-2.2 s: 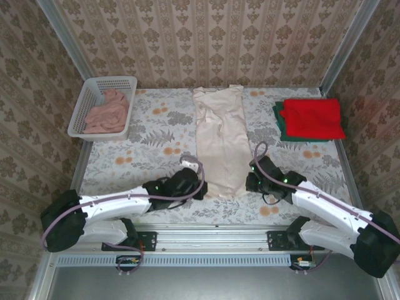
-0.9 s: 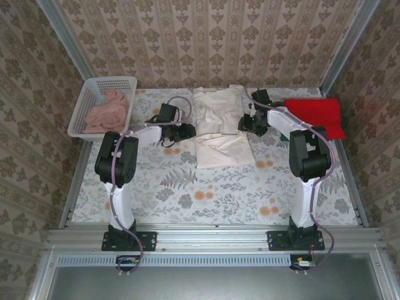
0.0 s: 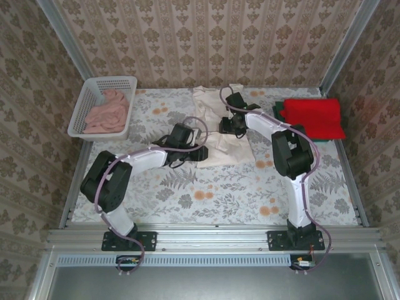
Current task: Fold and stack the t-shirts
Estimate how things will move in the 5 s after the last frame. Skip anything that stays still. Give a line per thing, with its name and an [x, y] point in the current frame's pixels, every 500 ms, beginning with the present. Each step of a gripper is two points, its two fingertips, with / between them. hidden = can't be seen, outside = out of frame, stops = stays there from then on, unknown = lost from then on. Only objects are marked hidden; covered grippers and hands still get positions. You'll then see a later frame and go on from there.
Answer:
cream t-shirt: [222, 128] [222, 128] [222, 128] [222, 128] [222, 128] [222, 128] [222, 128] [225, 128] [227, 129] [229, 129] [231, 131]
robot's left gripper: [198, 153]/[206, 153] [200, 135]/[207, 135] [198, 126]/[206, 127] [200, 162]/[207, 163] [199, 163]/[205, 164] [197, 165]/[204, 166] [195, 164]/[203, 164] [192, 144]/[199, 144] [192, 144]/[197, 144] [198, 154]/[208, 155] [205, 158]/[212, 158]
robot's right gripper: [223, 131]/[231, 132] [235, 132]/[244, 133] [235, 149]/[244, 150] [229, 153]/[240, 153] [222, 136]/[233, 136] [229, 135]/[243, 135] [236, 138]/[249, 139] [244, 138]/[257, 138] [252, 138]/[258, 139] [250, 144]/[261, 147] [255, 158]/[264, 161]

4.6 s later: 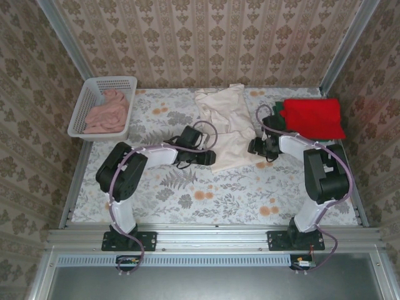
cream t-shirt: [229, 129] [231, 132] [228, 138] [228, 138] [225, 141] [221, 145] [216, 150] [216, 138] [216, 133] stops
robot's left gripper: [202, 157]/[213, 159] [204, 158]/[211, 159] [189, 170]/[200, 171] [194, 170]/[204, 171] [204, 177]/[207, 177] [202, 180]/[203, 180] [195, 182]/[195, 182] [190, 134]/[190, 134] [191, 122]/[195, 120] [178, 116]/[186, 113] [200, 123]/[205, 122]
robot's right gripper: [251, 150]/[262, 153] [253, 161]/[262, 164] [248, 174]/[260, 177] [248, 179]/[259, 183] [249, 179]/[258, 182] [250, 178]/[251, 178] [249, 174]/[250, 174] [238, 128]/[238, 128] [235, 113]/[238, 114] [240, 113]/[247, 116] [225, 116]/[233, 120]

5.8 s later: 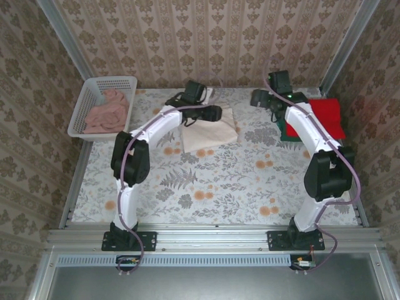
cream t-shirt: [209, 130] [204, 133] [198, 138] [193, 142] [193, 142] [192, 142] [191, 142] [189, 143] stops
red folded t-shirt: [312, 119] [311, 119] [309, 120] [308, 120] [308, 120] [299, 121] [276, 123] [263, 124] [256, 124] [252, 124] [252, 124]
green folded t-shirt: [303, 121] [302, 122] [302, 122] [301, 122] [301, 122] [292, 123] [271, 124] [259, 125] [252, 125] [248, 126] [248, 126]
robot's left gripper: [205, 112]/[218, 114] [204, 135]/[221, 141] [190, 146]/[207, 152] [189, 146]/[207, 151] [189, 146]/[206, 151] [189, 146]/[206, 150] [189, 146]/[206, 150] [185, 145]/[202, 149] [181, 144]/[199, 148] [174, 148]/[193, 151] [163, 150]/[183, 151]
robot's right gripper: [257, 99]/[279, 104] [283, 116]/[304, 120] [267, 121]/[287, 125] [279, 109]/[300, 114] [302, 112]/[323, 119] [303, 115]/[322, 125] [283, 116]/[299, 127] [251, 122]/[269, 129] [263, 109]/[276, 113] [269, 108]/[276, 110] [264, 92]/[278, 97]

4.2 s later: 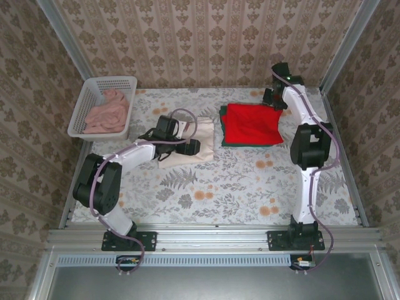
cream t-shirt: [186, 143] [186, 143] [186, 143] [186, 143] [186, 143] [187, 143] [192, 137] [214, 122] [248, 104] [251, 121] [251, 122]
robot's left gripper: [179, 143]/[197, 147] [172, 149]/[191, 153] [148, 149]/[169, 146] [150, 142]/[166, 136] [155, 151]/[168, 145] [169, 151]/[174, 149] [172, 146]/[174, 145] [204, 109]/[205, 109] [235, 94]/[236, 94] [230, 124]/[235, 125] [220, 120]/[227, 120]
robot's right gripper: [267, 104]/[275, 106] [267, 101]/[275, 104] [257, 98]/[275, 103] [205, 154]/[219, 154] [201, 140]/[215, 141] [200, 140]/[208, 141] [204, 138]/[206, 138] [239, 103]/[241, 104] [274, 94]/[275, 95] [271, 117]/[273, 119] [279, 112]/[288, 116]

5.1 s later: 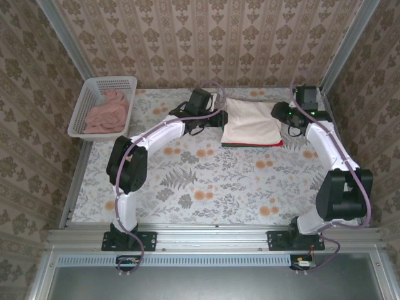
cream t-shirt: [251, 122] [250, 125] [251, 126] [251, 126] [254, 124] [271, 117] [287, 110] [298, 106] stops
red folded t-shirt: [252, 124] [252, 124] [252, 124] [252, 124] [256, 123] [272, 117] [288, 112] [299, 108] stops
green folded t-shirt: [248, 126] [248, 126] [248, 126] [248, 126] [251, 124] [267, 119] [282, 113] [292, 110] stops
robot's left gripper: [218, 118]/[226, 119] [224, 118]/[228, 118] [218, 119]/[227, 121] [185, 122]/[204, 123] [161, 147]/[181, 146] [159, 144]/[179, 144] [153, 145]/[174, 144] [146, 146]/[167, 144] [139, 147]/[160, 144] [128, 148]/[151, 144] [111, 163]/[134, 160]
robot's right gripper: [275, 111]/[284, 115] [267, 106]/[276, 111] [269, 103]/[283, 109] [231, 121]/[252, 122] [226, 134]/[244, 125] [254, 128]/[272, 119] [273, 116]/[293, 108] [276, 109]/[296, 101] [277, 113]/[297, 105] [267, 105]/[289, 100] [264, 145]/[286, 145]

